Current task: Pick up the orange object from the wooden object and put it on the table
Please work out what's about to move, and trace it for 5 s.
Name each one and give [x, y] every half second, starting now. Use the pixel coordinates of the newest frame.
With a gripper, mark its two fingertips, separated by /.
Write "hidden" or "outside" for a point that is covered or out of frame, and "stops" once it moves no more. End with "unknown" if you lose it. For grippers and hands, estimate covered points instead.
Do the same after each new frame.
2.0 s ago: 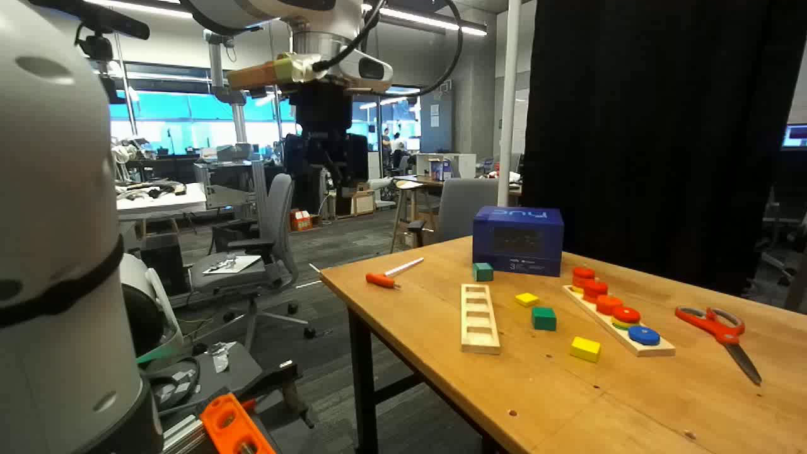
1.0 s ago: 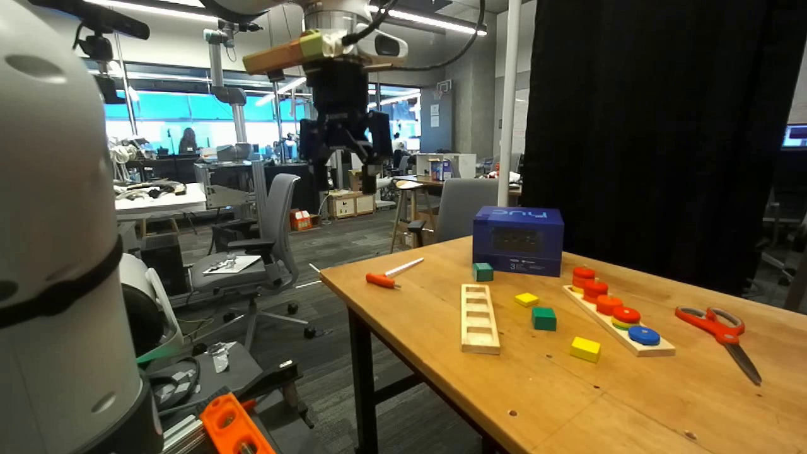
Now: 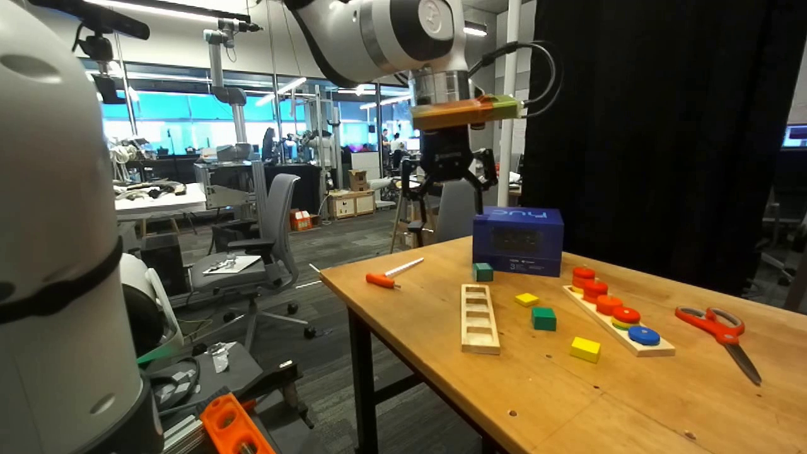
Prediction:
gripper: [478, 213]/[428, 221] [539, 232]/[492, 241] [580, 246]/[533, 253] [593, 254]/[547, 260] [600, 270]/[554, 274] [606, 272]/[560, 275] [607, 270]/[562, 272] [611, 270]/[566, 273] [605, 273]/[576, 274] [601, 273]/[581, 274] [605, 269]/[585, 271]

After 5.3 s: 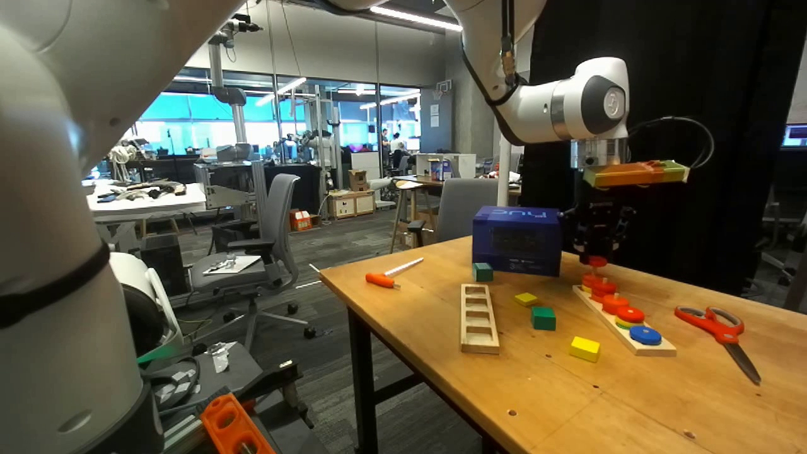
orange ring: [598, 261] [611, 258] [631, 299] [624, 347] [606, 370] [600, 381] [599, 390] stops
gripper: [608, 262]/[587, 264] [623, 254]/[599, 256] [654, 301]/[622, 299] [643, 356]/[605, 346] [623, 379]/[586, 365] [620, 387]/[576, 368] [638, 394]/[557, 357] [633, 375]/[540, 329] [596, 271]/[499, 236] [514, 115]/[416, 117] [365, 37]/[272, 36]

